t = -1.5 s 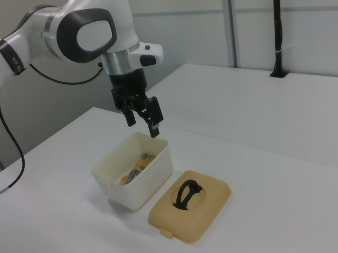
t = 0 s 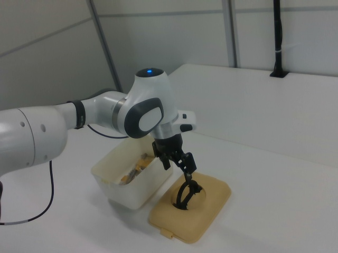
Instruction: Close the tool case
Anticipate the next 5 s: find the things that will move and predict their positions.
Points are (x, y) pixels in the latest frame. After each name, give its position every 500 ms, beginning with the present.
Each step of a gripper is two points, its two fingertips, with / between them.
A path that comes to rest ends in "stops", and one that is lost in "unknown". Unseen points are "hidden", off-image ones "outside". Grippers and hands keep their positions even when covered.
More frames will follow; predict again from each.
tan lid with black handle: (190, 206) (190, 206) (190, 206) (190, 200) (189, 192) (189, 185) (173, 171) (158, 158) (142, 152) (134, 152) (131, 156)
gripper: (189, 179)/(169, 169) (189, 184)/(171, 175) (192, 193)/(178, 185) (188, 191)/(183, 189) (189, 188)/(187, 186) (187, 170)/(184, 169) (181, 152)/(178, 151) (156, 143)/(153, 142) (139, 136)/(137, 135) (128, 139)/(126, 138) (127, 143)/(125, 142)

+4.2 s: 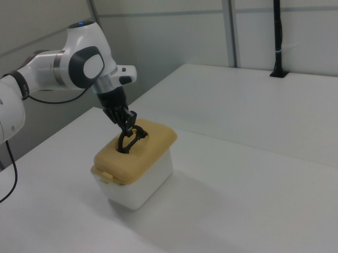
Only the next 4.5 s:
tan lid with black handle: (135, 150) (133, 154) (130, 158) stops
gripper: (131, 135)/(129, 135) (128, 141)/(126, 141) (126, 143)/(124, 143) (129, 143)/(122, 141) (131, 143)/(116, 137) (127, 135)/(111, 129) (137, 136)/(120, 131) (159, 142)/(139, 134) (166, 146)/(145, 138) (170, 148)/(150, 139)

